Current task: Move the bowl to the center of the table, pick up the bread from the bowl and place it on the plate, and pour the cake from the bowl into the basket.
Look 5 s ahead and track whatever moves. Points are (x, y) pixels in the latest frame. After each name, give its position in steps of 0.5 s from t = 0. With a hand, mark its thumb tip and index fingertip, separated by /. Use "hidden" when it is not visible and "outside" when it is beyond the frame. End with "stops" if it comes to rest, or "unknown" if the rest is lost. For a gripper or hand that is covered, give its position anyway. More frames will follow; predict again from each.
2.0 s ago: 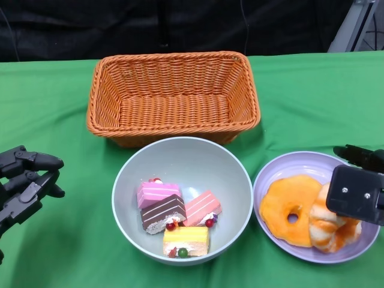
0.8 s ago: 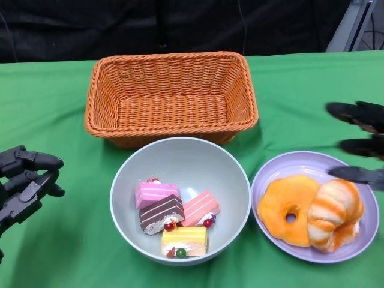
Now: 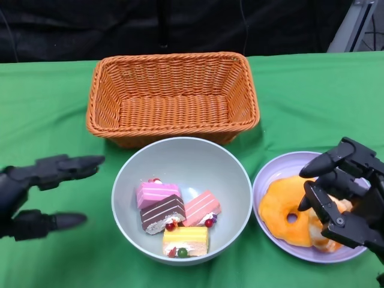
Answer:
pale blue-grey bowl: (182, 200) (182, 200) (184, 199) (185, 198) (182, 196) (175, 190) (174, 195) (192, 194) (190, 130) (194, 98) (207, 67)
magenta-pink cake slice: (158, 194) (158, 194) (159, 193) (160, 191) (158, 191) (153, 191) (144, 197) (161, 200) hidden hidden hidden
chocolate cake slice: (163, 214) (163, 214) (165, 213) (166, 211) (165, 210) (162, 208) (158, 212) (179, 204) hidden hidden hidden
salmon-pink cake slice: (201, 210) (201, 210) (202, 209) (203, 207) (202, 203) (198, 195) (190, 203) (214, 202) hidden hidden hidden
yellow cake slice: (186, 241) (186, 241) (187, 240) (187, 238) (187, 235) (189, 225) (184, 229) hidden hidden hidden hidden
left robot hand: (85, 218)/(103, 159) (104, 251)/(141, 189) (114, 249)/(149, 204) (124, 247)/(156, 220) (133, 244)/(159, 229) (135, 243)/(153, 235) (132, 244)/(149, 231) (145, 232)/(158, 206) (146, 174)/(150, 138) (161, 137)/(164, 102) (184, 100)/(183, 65)
right robot hand: (307, 183)/(300, 174) (314, 180)/(308, 172) (315, 180)/(310, 173) (317, 180)/(311, 173) (318, 180)/(312, 173) (318, 180)/(312, 173) (316, 182)/(309, 176) (314, 185)/(307, 178) (312, 188)/(305, 181) (308, 191)/(301, 185) (305, 193)/(297, 188)

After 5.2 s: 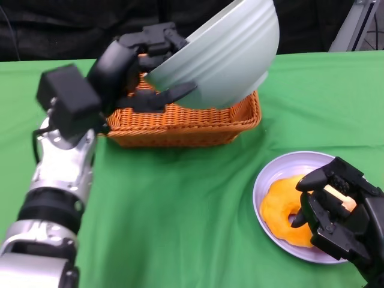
pale blue-grey bowl: (215, 55) (217, 45) (206, 39) (184, 43) (177, 47) (202, 25) (218, 62) (192, 122) (161, 172) (145, 183) (136, 187)
left robot hand: (196, 86)/(192, 49) (198, 56)/(187, 29) (177, 28)/(159, 22) (154, 17)/(137, 30) (143, 20)/(130, 35) (178, 9)/(155, 7) (187, 98)/(185, 53) (158, 172)/(168, 144) (128, 232)/(140, 216) (115, 244)/(125, 236) (113, 248)/(134, 214)
right robot hand: (304, 194)/(296, 188) (298, 197)/(291, 191) (296, 201)/(289, 194) (294, 206)/(287, 199) (294, 205)/(287, 199) (293, 206)/(287, 199) (293, 205)/(287, 199) (294, 206)/(288, 199) (292, 208)/(285, 202) stops

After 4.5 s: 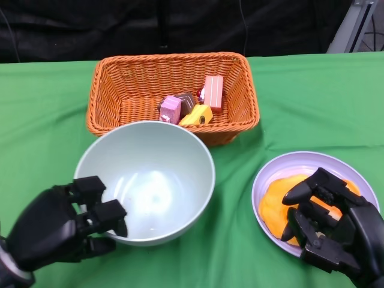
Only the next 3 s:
pale blue-grey bowl: (145, 183) (136, 187) (127, 192) (119, 195) stops
left robot hand: (115, 244)/(125, 236) (113, 248)/(134, 214) (112, 252)/(143, 192) (112, 250)/(148, 176) (116, 232)/(137, 193) (115, 234)/(127, 236) (112, 233)/(124, 235)
right robot hand: (290, 209)/(283, 202) (290, 210)/(283, 203) (290, 211)/(283, 204) (291, 212)/(283, 205) (289, 217)/(281, 210) (279, 241)/(273, 230) (281, 272)/(274, 264)

